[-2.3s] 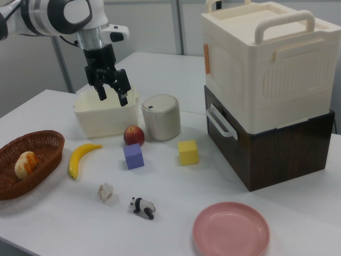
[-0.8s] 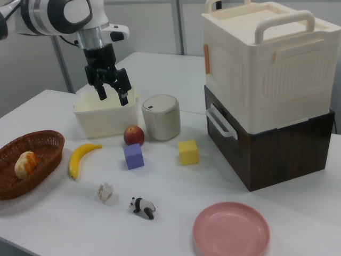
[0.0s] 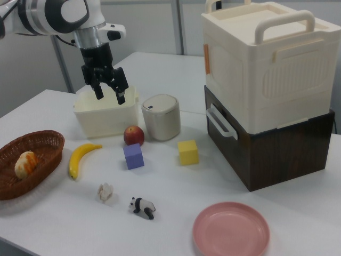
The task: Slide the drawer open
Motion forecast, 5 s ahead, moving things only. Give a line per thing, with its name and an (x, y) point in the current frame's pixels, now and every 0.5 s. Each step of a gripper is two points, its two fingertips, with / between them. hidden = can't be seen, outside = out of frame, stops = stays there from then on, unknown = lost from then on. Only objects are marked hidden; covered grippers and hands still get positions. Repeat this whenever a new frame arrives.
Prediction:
gripper: (121, 103)/(101, 99) (121, 101)/(101, 97) (122, 101)/(101, 98) (131, 99)/(103, 102) (148, 93)/(120, 100) (153, 92)/(125, 100) (158, 94)/(130, 101) (180, 98)/(154, 106) (191, 102)/(166, 110) (199, 104)/(174, 113) (207, 106)/(182, 116)

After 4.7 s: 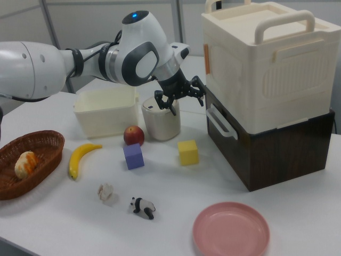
gripper: (201, 104)/(176, 113) (211, 109)/(187, 118) (216, 111)/(192, 121) (216, 113)/(192, 124) (217, 115)/(193, 126) (217, 117)/(193, 128) (217, 121)/(193, 131) (219, 120)/(195, 131) (219, 120)/(195, 130) (218, 123)/(203, 129) (218, 125)/(208, 129)

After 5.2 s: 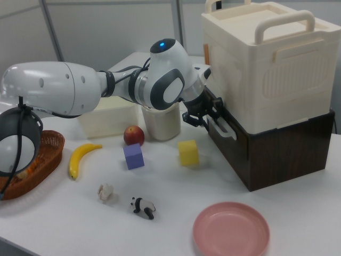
wooden drawer with white handle: (257, 117) (256, 117) (255, 117) (255, 118) (254, 118) (250, 118) (246, 119) (241, 119) (237, 121) (234, 122) (231, 122)
gripper: (217, 125)/(208, 129) (215, 126)/(211, 128) (215, 126)/(211, 128) (215, 126)/(211, 128) (214, 126)/(210, 128) (207, 126)/(203, 128) (204, 126)/(200, 129) (199, 125)/(196, 127) (195, 124)/(192, 126) (192, 125)/(189, 127) (189, 126)/(185, 128)

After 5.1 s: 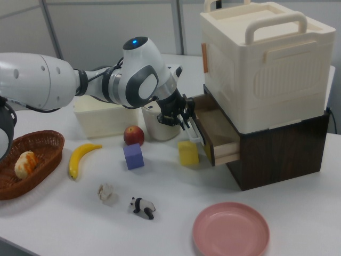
wooden drawer with white handle: (230, 123) (227, 123) (224, 124) (222, 125) (220, 125) stops
gripper: (187, 127)/(184, 128) (185, 127)/(182, 129) (181, 129)/(178, 130) (177, 129)/(174, 131) (177, 129)/(174, 131) (174, 127)/(166, 131) (172, 125)/(161, 130) (167, 121)/(155, 126) (156, 116)/(139, 121) (136, 115)/(108, 119) (117, 113)/(96, 109)

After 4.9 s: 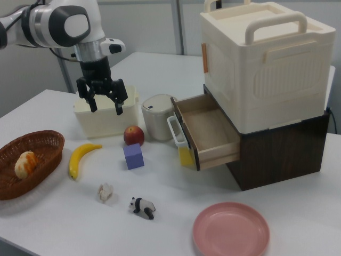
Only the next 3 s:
gripper: (119, 114)/(96, 112) (115, 110)/(96, 105) stops

